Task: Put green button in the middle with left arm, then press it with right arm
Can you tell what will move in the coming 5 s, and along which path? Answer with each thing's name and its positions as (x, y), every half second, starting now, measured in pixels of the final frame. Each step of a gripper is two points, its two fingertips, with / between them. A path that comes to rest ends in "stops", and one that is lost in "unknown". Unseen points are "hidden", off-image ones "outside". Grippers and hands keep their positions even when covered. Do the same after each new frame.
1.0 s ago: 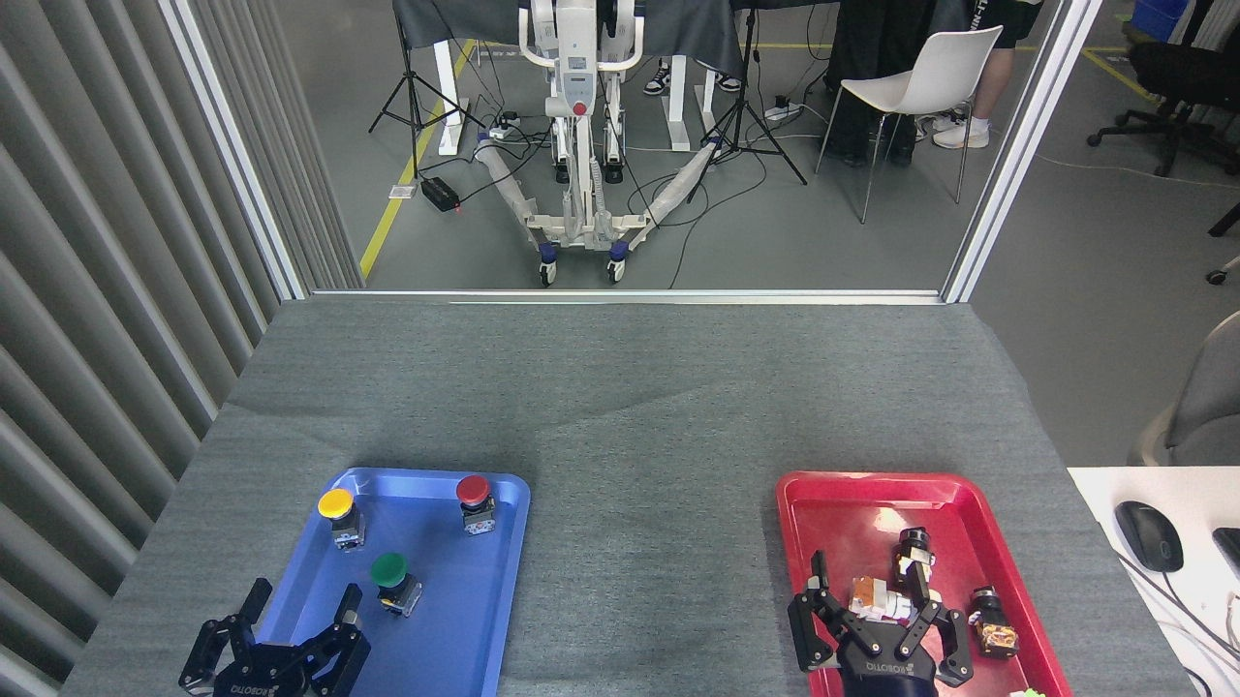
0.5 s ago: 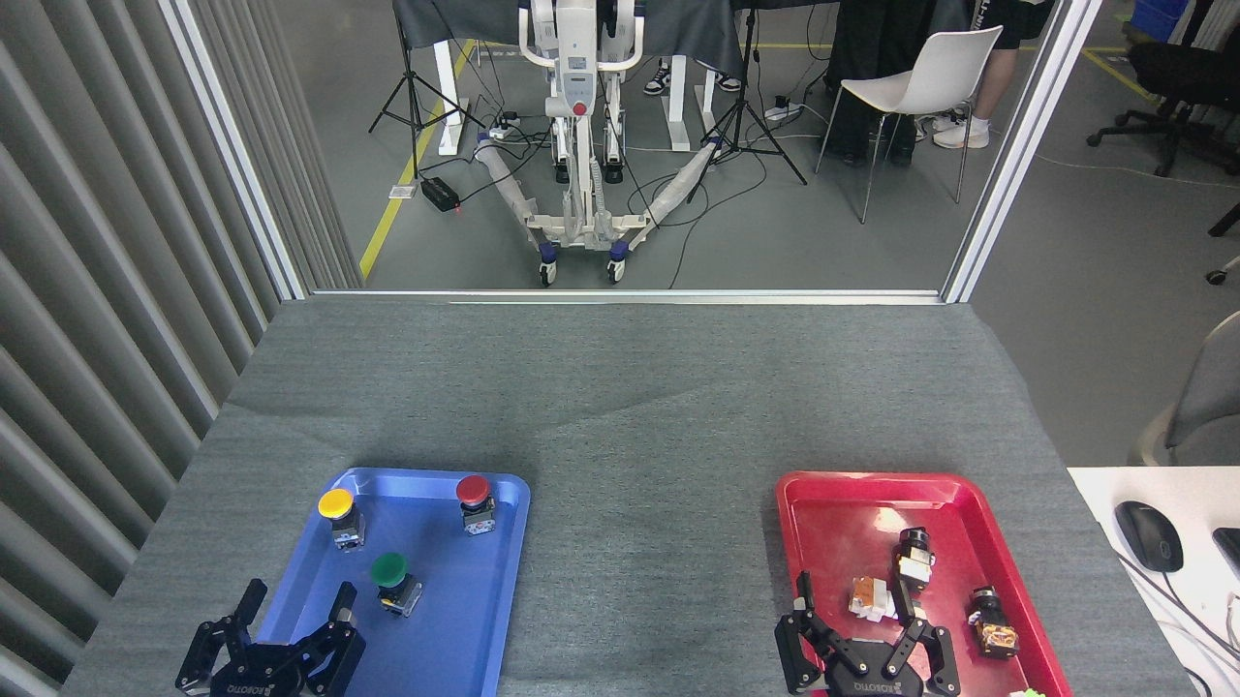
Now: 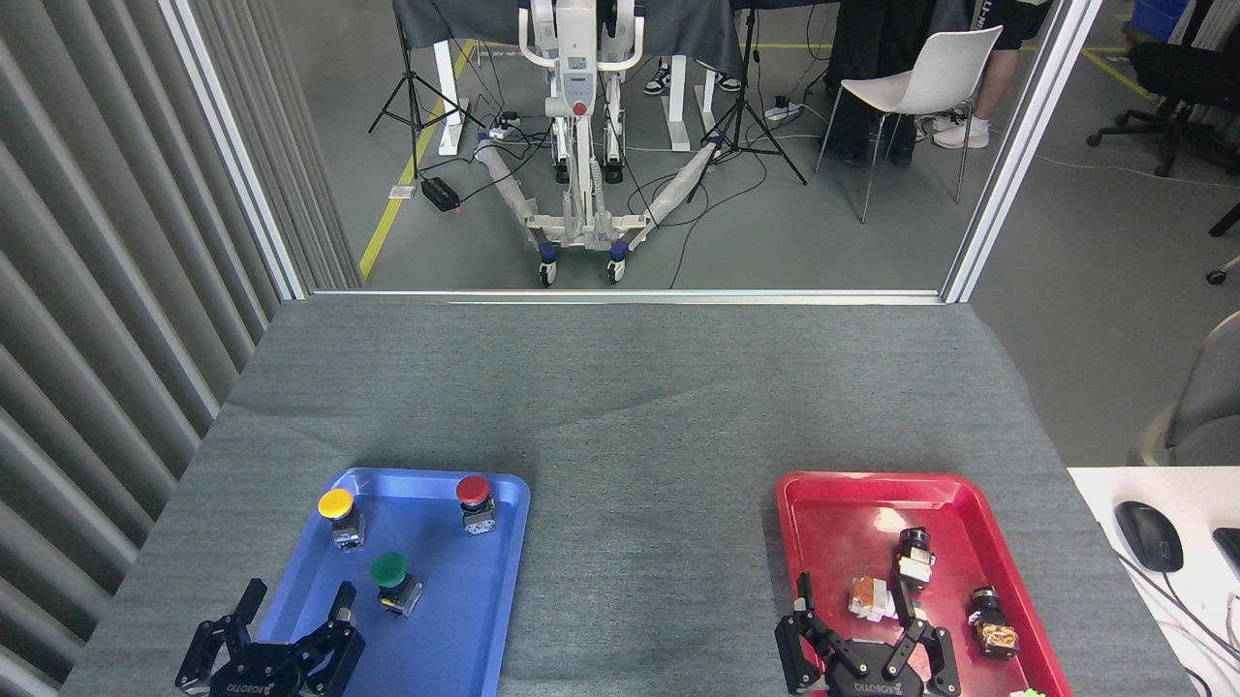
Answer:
green push button: (395, 585) (395, 585) (395, 585) (395, 585) (395, 585) (395, 585) (395, 585) (396, 584) (411, 574) (584, 529) (657, 571)
robot's left gripper: (260, 574)/(343, 575) (261, 573)/(343, 575) (261, 574)/(343, 575) (263, 573)/(345, 575) (273, 582)/(353, 586) (333, 576)/(404, 591) (357, 571)/(417, 586) (390, 569)/(423, 578) (415, 555)/(415, 555) (600, 517)/(600, 517) (691, 563)/(692, 564)

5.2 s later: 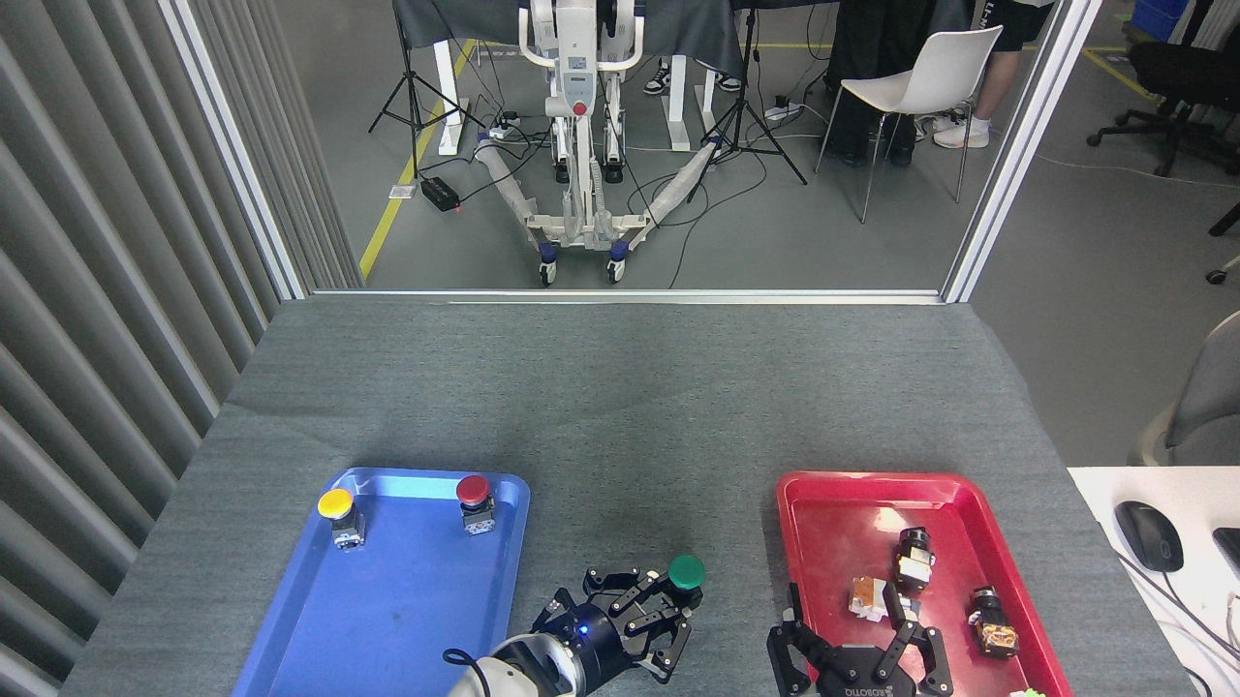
robot's left gripper: (690, 571)/(695, 577) (662, 556)/(714, 610) (599, 515)/(663, 563) (348, 576)/(429, 583) (316, 593)/(398, 595) (315, 593)/(398, 594) (315, 590)/(398, 592) (316, 589)/(398, 591) (316, 589)/(399, 591) (312, 581)/(396, 584) (311, 580)/(395, 582)
robot's right gripper: (883, 584)/(795, 585) (883, 585)/(795, 586) (883, 584)/(795, 585) (862, 580)/(776, 584) (751, 576)/(751, 576) (696, 554)/(696, 554) (685, 579)/(685, 579) (703, 538)/(681, 542) (803, 556)/(721, 561) (842, 595)/(757, 600) (859, 586)/(772, 588)

